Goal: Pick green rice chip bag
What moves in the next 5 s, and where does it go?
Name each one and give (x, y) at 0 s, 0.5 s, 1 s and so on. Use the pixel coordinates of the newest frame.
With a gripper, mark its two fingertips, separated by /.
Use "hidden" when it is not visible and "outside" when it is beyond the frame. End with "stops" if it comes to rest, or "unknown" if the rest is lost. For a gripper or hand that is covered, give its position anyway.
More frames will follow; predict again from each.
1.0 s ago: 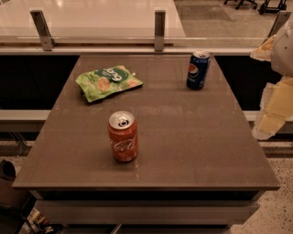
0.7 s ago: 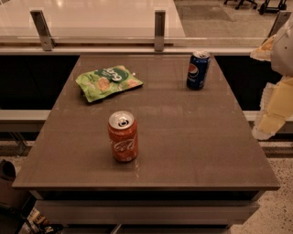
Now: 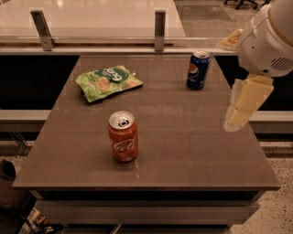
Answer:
robot gripper: (231, 128)/(218, 45) (199, 119)/(184, 37) (183, 111)/(169, 30) (174, 103)/(162, 28) (162, 95)/(151, 27) (150, 87)/(138, 27) (141, 85)/(125, 30) (132, 86)/(113, 36) (128, 92)/(105, 47) (123, 96)/(98, 53) (113, 100)/(86, 60)

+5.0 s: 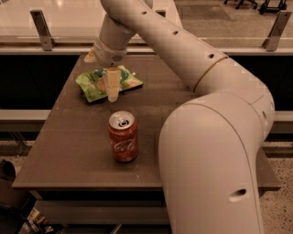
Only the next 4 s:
green rice chip bag: (108, 83) (108, 83) (108, 83) (108, 83) (108, 83) (109, 80) (110, 73) (110, 67) (116, 58)
robot gripper: (113, 100)/(86, 60) (112, 100)/(86, 62) (110, 100)/(87, 72) (109, 98)/(89, 73) (108, 97)/(92, 75) (107, 94)/(93, 74) (108, 87)/(95, 68) (108, 80)/(96, 61) (114, 71)/(101, 52)

